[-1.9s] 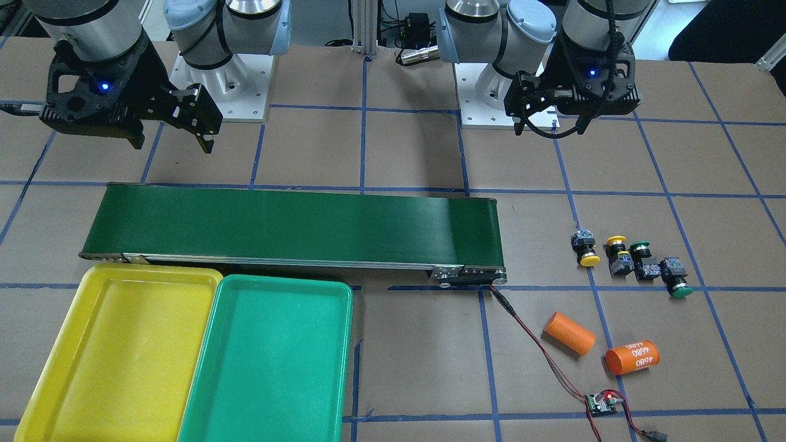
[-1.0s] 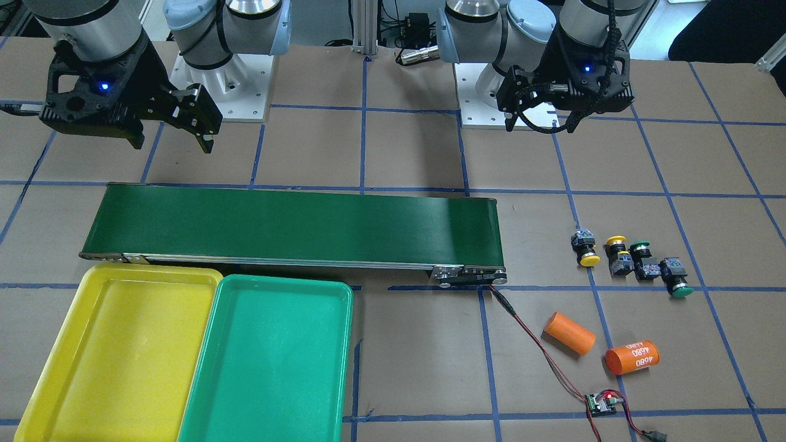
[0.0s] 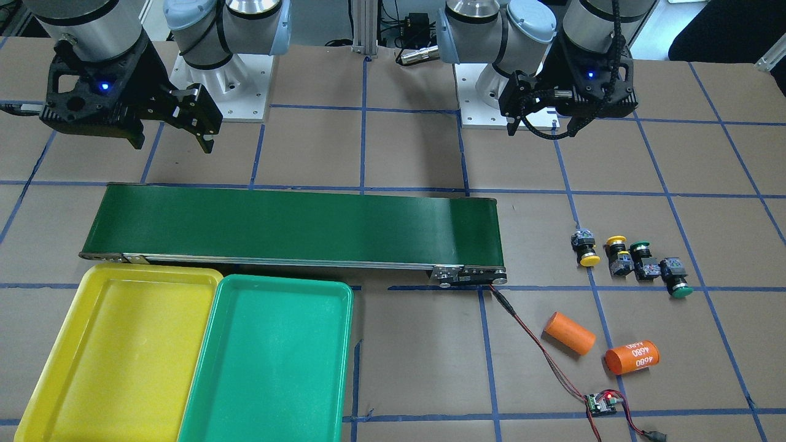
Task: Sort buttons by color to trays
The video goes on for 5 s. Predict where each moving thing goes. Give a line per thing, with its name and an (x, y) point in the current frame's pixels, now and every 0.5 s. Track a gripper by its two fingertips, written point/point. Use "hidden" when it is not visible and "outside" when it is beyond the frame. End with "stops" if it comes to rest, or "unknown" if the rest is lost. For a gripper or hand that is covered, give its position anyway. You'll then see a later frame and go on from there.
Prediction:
robot's left gripper: (568, 133)/(513, 132) (571, 134)/(516, 133) (597, 145)/(543, 148) (649, 186)/(597, 193) (682, 259)/(631, 264) (682, 314)/(633, 319) (676, 341)/(630, 347) (670, 351)/(625, 357) (664, 355)/(620, 361) stops

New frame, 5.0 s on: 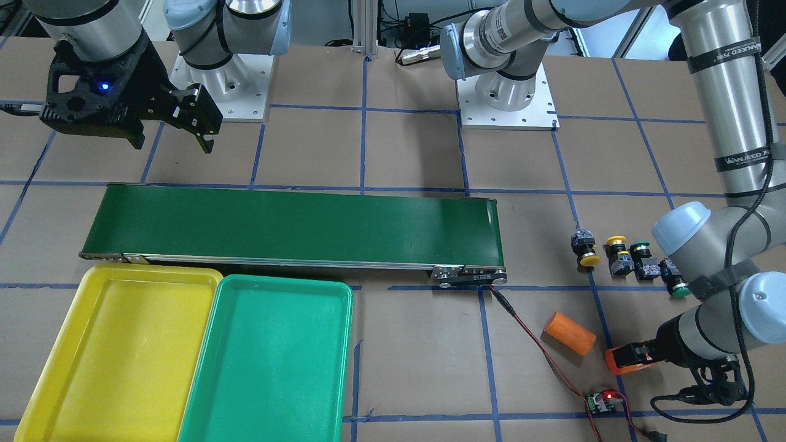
orange cylinder with white 4680 print: (631, 357) (632, 357) (632, 356) (616, 339) (584, 305) (552, 272) (526, 257) (500, 242) (478, 231) (469, 230) (460, 230)
robot's left gripper: (664, 356)/(620, 361) (662, 353)/(619, 359) (658, 352)/(615, 358) (657, 353)/(617, 358) (644, 330)/(599, 332) (576, 275)/(530, 269) (518, 245)/(475, 236) (504, 235)/(463, 226) (501, 234)/(460, 226) (495, 230)/(451, 220) (529, 242)/(480, 234)

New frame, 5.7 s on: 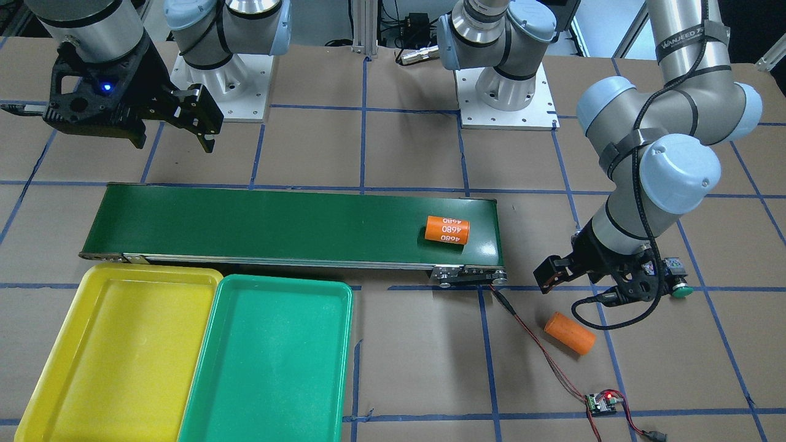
orange cylinder with white 4680 print: (447, 231) (436, 230) (426, 230) (416, 229) (406, 228) (395, 228) (384, 228) (374, 228) (364, 228) (354, 227) (343, 227)
plain orange cylinder: (570, 333) (570, 333) (570, 333) (574, 335) (560, 317) (538, 287) (509, 254) (488, 244) (470, 237) (452, 230) (440, 229)
robot's left gripper: (590, 279)/(545, 288) (599, 312)/(561, 331) (591, 321)/(556, 341) (583, 329)/(560, 343) (590, 323)/(575, 337) (564, 292)/(554, 312) (517, 248)/(509, 267) (475, 221)/(468, 240) (467, 218)/(460, 238) (478, 210)/(463, 244) (532, 209)/(503, 239)

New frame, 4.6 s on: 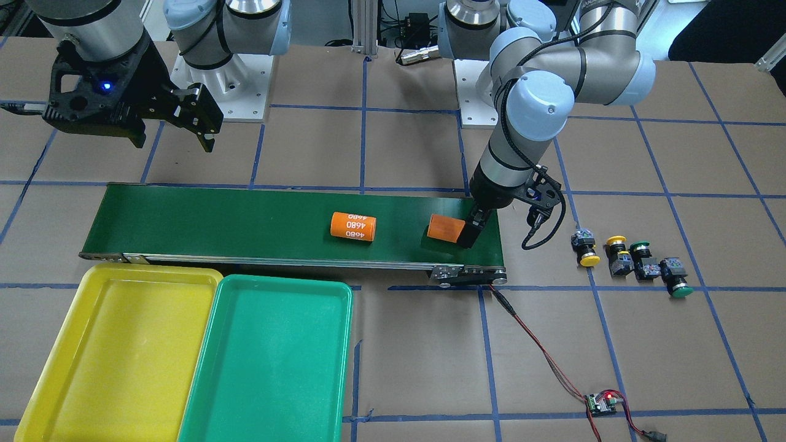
orange cylinder with white 4680 print: (352, 227) (341, 227) (331, 226) (320, 225) (309, 225) (299, 224) (288, 223) (277, 222) (265, 222) (254, 221) (243, 221)
plain orange cylinder: (450, 230) (439, 229) (428, 229) (417, 228) (406, 227) (396, 227) (385, 227) (374, 226) (363, 225) (353, 225) (342, 224)
yellow push button with black body: (585, 248) (585, 248) (585, 248) (585, 248) (585, 248) (585, 248) (585, 248) (583, 249) (565, 251) (546, 253) (514, 244)
robot's left gripper: (482, 210)/(465, 244) (541, 210)/(511, 239) (594, 220)/(554, 236) (614, 234)/(569, 235) (615, 249)/(572, 243) (607, 248)/(567, 243) (602, 248)/(565, 244) (590, 249)/(574, 248) (599, 255)/(581, 253) (559, 255)/(540, 250) (510, 245)/(492, 240)

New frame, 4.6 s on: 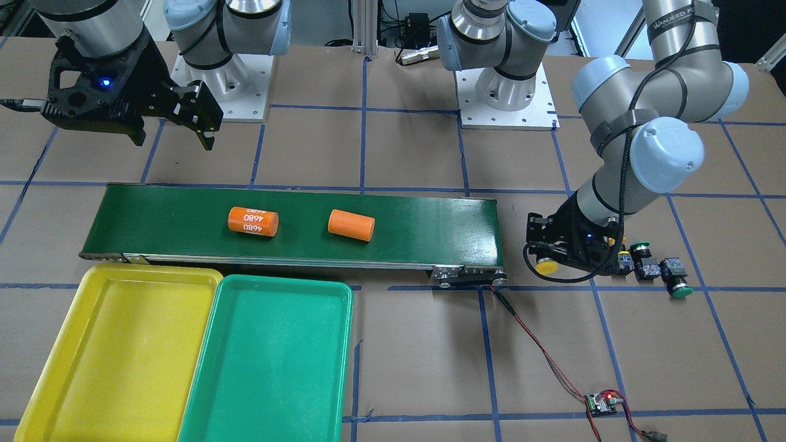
orange cylinder with white 4680 print: (253, 221) (241, 221) (230, 221) (218, 220) (207, 220) (196, 219) (184, 219) (172, 218) (161, 217) (151, 217) (140, 216)
plain orange cylinder: (351, 225) (340, 224) (329, 223) (318, 223) (307, 223) (295, 222) (283, 221) (273, 221) (262, 221) (251, 220) (241, 220)
yellow push button with black body: (544, 253) (509, 243) (483, 235) (474, 234) (465, 233) (454, 233) (443, 232) (432, 231) (421, 231) (410, 231) (400, 231)
robot's left gripper: (553, 255)/(534, 250) (505, 243)/(487, 238) (495, 234)/(477, 230) (510, 233)/(468, 222) (553, 235)/(506, 227) (619, 238)/(573, 235) (645, 250)/(601, 245) (640, 262)/(598, 257) (647, 269)/(605, 265) (644, 271)/(602, 267) (636, 272)/(605, 268)
robot's right gripper: (209, 146)/(146, 142) (212, 132)/(149, 128) (216, 124)/(154, 121) (216, 124)/(155, 121) (217, 126)/(156, 123) (219, 126)/(158, 123) (221, 126)/(160, 124) (238, 133)/(179, 132) (258, 157)/(201, 157) (257, 171)/(201, 171) (257, 172)/(202, 173)

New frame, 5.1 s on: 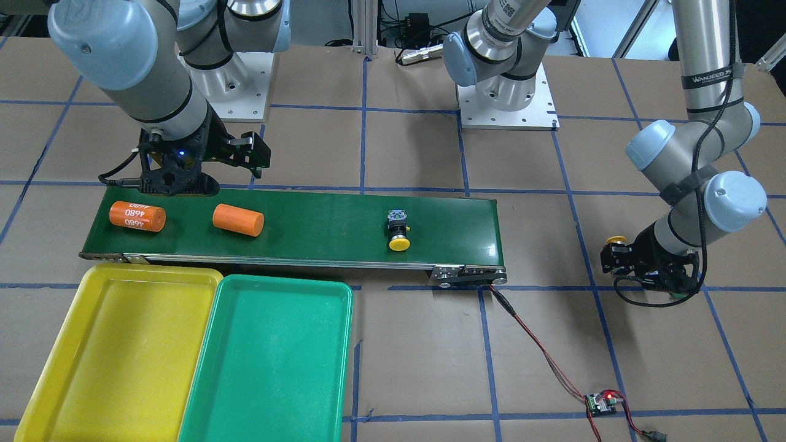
orange cylinder with white 4680 print: (138, 216) (126, 216) (115, 216) (101, 217) (84, 220) (67, 222) (64, 219) (60, 217) stops
plain orange cylinder: (238, 220) (227, 220) (216, 220) (204, 219) (193, 218) (182, 217) (171, 217) (160, 217) (149, 216) (138, 215) (126, 214)
yellow push button with black body: (398, 231) (387, 230) (376, 230) (366, 229) (356, 229) (346, 228) (335, 228) (323, 228) (312, 227) (302, 228) (291, 228)
yellow push button with black body: (618, 255) (615, 252) (613, 248) (588, 243) (542, 237) (497, 231) (487, 233) (478, 235) (468, 237) (457, 237) (446, 236)
robot's left gripper: (635, 271)/(605, 268) (631, 270)/(605, 267) (622, 267)/(608, 265) (603, 263)/(587, 261) (545, 259)/(528, 256) (507, 250)/(492, 249) (497, 251)/(482, 249) (509, 249)/(475, 247) (571, 250)/(526, 253) (644, 253)/(605, 259) (670, 263)/(630, 268)
robot's right gripper: (258, 173)/(203, 173) (253, 181)/(198, 182) (250, 186)/(197, 186) (257, 190)/(205, 192) (266, 207)/(217, 209) (271, 211)/(223, 212) (283, 213)/(236, 216) (299, 220)/(252, 223) (301, 224)/(254, 226) (306, 228)/(261, 230) (307, 229)/(263, 231)

